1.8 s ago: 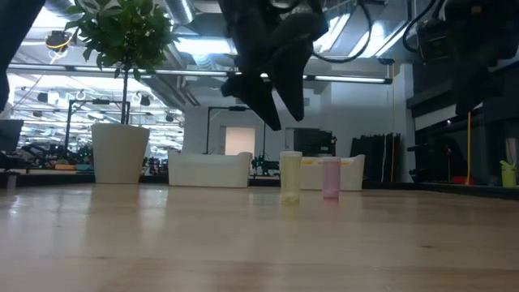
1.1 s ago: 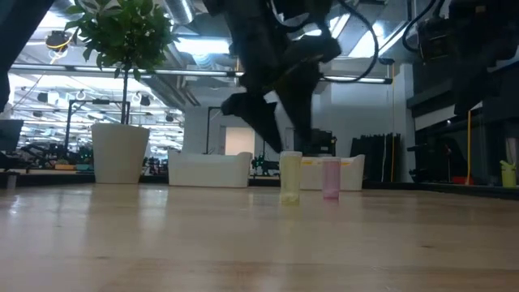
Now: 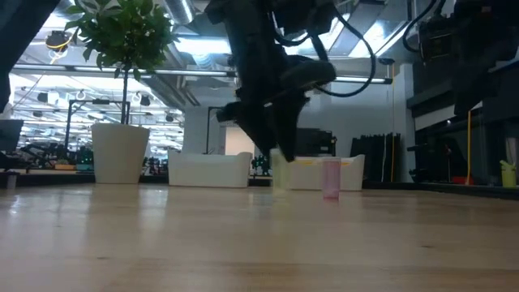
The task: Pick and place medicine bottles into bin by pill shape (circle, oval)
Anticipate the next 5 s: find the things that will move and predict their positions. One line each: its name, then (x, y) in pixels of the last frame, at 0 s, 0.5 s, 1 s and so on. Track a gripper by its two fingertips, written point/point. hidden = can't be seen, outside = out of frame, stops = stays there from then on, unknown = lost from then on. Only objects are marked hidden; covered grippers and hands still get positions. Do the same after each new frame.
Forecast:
yellow medicine bottle: (280, 172) (266, 120) (245, 126) (235, 144) (233, 158) (231, 164) (231, 165) (232, 165) (233, 167) (234, 168) hidden
robot's left gripper: (279, 163)/(291, 161) (266, 111)/(274, 109) (240, 118)/(246, 118) (233, 142)/(239, 142) (232, 155)/(238, 155) (232, 160)/(238, 160) (232, 160)/(238, 160) (231, 160)/(238, 161) (231, 160)/(239, 161) (234, 160)/(242, 160) (237, 157)/(245, 158)
robot's right gripper: (466, 94)/(464, 115) (463, 92)/(463, 114) (452, 91)/(458, 113) (445, 90)/(452, 112) stops

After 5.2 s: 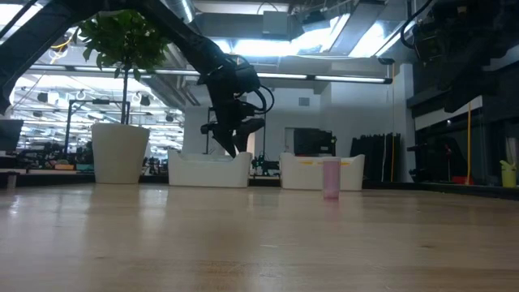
pink medicine bottle: (331, 178) (331, 178) (331, 178) (331, 178) (331, 178) (331, 178) (320, 170) (267, 114) (217, 134) (206, 148) (205, 157)
robot's left gripper: (236, 157)/(245, 157) (258, 128)/(266, 124) (297, 104)/(304, 96) (321, 136)/(333, 128) (326, 166)/(339, 163) (329, 164)/(339, 163) (328, 162)/(333, 161) (275, 96)/(280, 94) (217, 121)/(221, 120) (205, 148)/(210, 148) (206, 152)/(212, 152)

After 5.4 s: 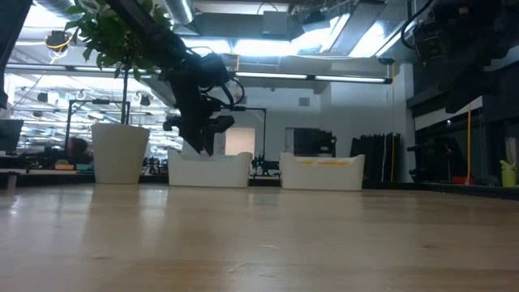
robot's left gripper: (206, 154)/(211, 155) (206, 160)/(211, 161) (205, 162)/(211, 162) (208, 160)/(218, 160) (228, 140)/(238, 137) (221, 72)/(228, 61) (169, 38)/(172, 34) (160, 48)/(159, 36) (150, 67)/(146, 56) (149, 75)/(146, 64) (149, 75)/(146, 64)
robot's right gripper: (447, 91)/(454, 113) (443, 93)/(450, 114) (443, 93)/(450, 113) (443, 93)/(450, 113) (443, 93)/(450, 113) (442, 92)/(450, 113) (423, 78)/(429, 102) (394, 37)/(390, 67) (396, 36)/(390, 66) (400, 27)/(383, 53) (466, 11)/(426, 37)

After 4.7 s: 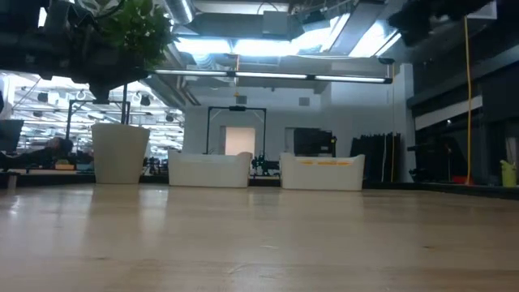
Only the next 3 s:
robot's right gripper: outside/(390, 25) (500, 5)/(448, 34) (517, 30)/(459, 54) (516, 37)/(459, 66) stops

